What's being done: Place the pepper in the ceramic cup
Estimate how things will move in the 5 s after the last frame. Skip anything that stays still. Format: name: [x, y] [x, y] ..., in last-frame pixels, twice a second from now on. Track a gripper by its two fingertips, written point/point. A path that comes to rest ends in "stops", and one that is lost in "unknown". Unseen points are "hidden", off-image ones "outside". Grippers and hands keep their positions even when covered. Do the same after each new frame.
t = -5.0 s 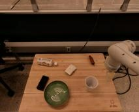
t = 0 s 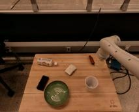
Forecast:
robot's right gripper: [99, 68]/[96, 56] [98, 69]/[95, 57] [97, 69]/[95, 57] [97, 70]/[95, 58] [98, 70]/[94, 58] [99, 67]/[94, 56] [100, 63]/[92, 54] [99, 63]/[90, 55] [97, 64]/[87, 58] [97, 65]/[86, 60] [97, 64]/[87, 61]

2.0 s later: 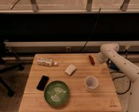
red chili pepper: [92, 60] [92, 60] [92, 60] [92, 60] [92, 60] [92, 60] [92, 60] [92, 61] [93, 62] [93, 64] [94, 65]
robot's right gripper: [98, 70]/[94, 58] [99, 67]/[94, 56] [100, 63]/[92, 54] [99, 63]/[90, 55] [97, 64]/[87, 58] [97, 65]/[86, 60] [97, 64]/[87, 61] [95, 62]/[91, 61] [95, 56]/[94, 56] [96, 57]/[95, 57] [98, 59]/[97, 59]

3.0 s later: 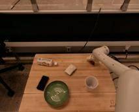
red chili pepper: [92, 60] [92, 61] [93, 62] [93, 64] [94, 65] [94, 66] [95, 67] [95, 68] [95, 69] [96, 70] [96, 71]
robot's right gripper: [97, 64]/[87, 61] [95, 62]/[91, 61] [95, 56]/[94, 56] [96, 57]/[95, 57] [98, 59]/[97, 59] [99, 61]/[98, 61] [100, 63]/[99, 63] [99, 65]/[99, 65] [99, 68]/[98, 68] [97, 71]/[96, 71] [96, 74]/[95, 74]

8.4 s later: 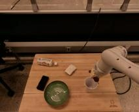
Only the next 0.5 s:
red chili pepper: [94, 76] [94, 79]
robot's right gripper: [95, 78]/[92, 79] [99, 81]/[88, 82]

